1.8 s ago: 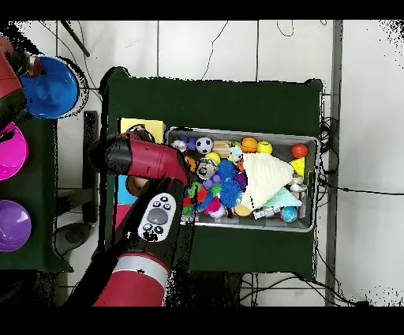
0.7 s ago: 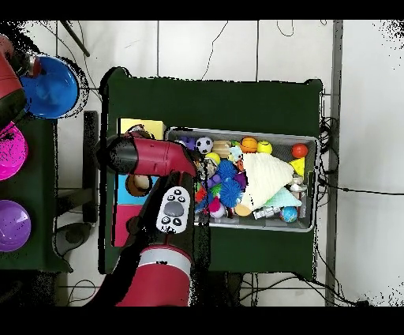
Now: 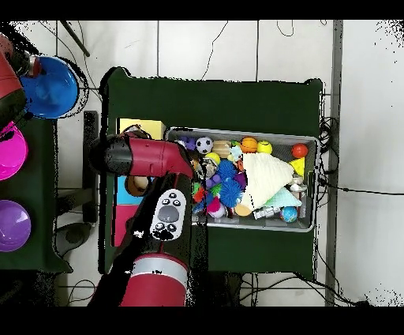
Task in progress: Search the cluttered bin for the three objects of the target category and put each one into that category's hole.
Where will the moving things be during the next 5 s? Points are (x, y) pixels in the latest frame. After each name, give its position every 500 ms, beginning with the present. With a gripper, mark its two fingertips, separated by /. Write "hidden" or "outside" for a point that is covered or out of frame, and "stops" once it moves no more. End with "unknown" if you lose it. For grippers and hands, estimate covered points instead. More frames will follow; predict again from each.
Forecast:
gripper: (146, 135)/(150, 140) (142, 133)/(147, 139) (142, 125)/(151, 136) (143, 124)/(152, 135) (148, 130)/(148, 130) (148, 130)/(148, 130) (149, 131)/(149, 131) (153, 137)/(153, 137) (155, 140)/(155, 140) stops

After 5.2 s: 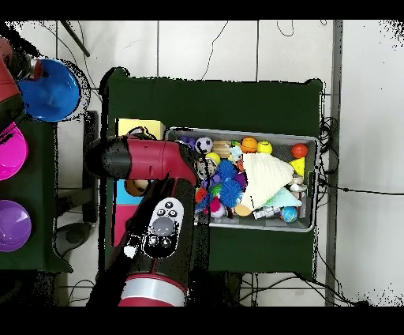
blue plastic bowl: (49, 90) (8, 83) hidden hidden hidden hidden hidden hidden hidden hidden hidden
gripper: (156, 141)/(156, 141) (155, 141)/(155, 141) (153, 142)/(153, 142) (150, 142)/(150, 142) (150, 141)/(150, 141) (149, 139)/(149, 139) (144, 137)/(144, 137) (140, 138)/(140, 138) (142, 136)/(142, 136) (145, 134)/(145, 134) (145, 134)/(145, 134)

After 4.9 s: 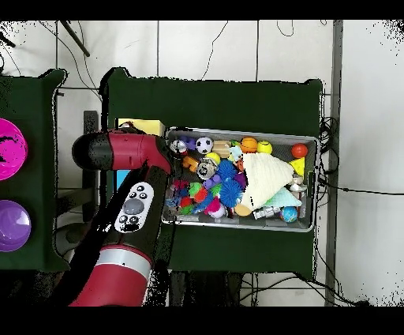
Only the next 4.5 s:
gripper: (145, 134)/(145, 134) (145, 134)/(145, 134) (145, 134)/(145, 134) (146, 135)/(146, 135) (147, 135)/(147, 135) (158, 132)/(158, 132) (192, 124)/(192, 124) (250, 103)/(250, 103) (265, 83)/(265, 83) (259, 74)/(259, 74)

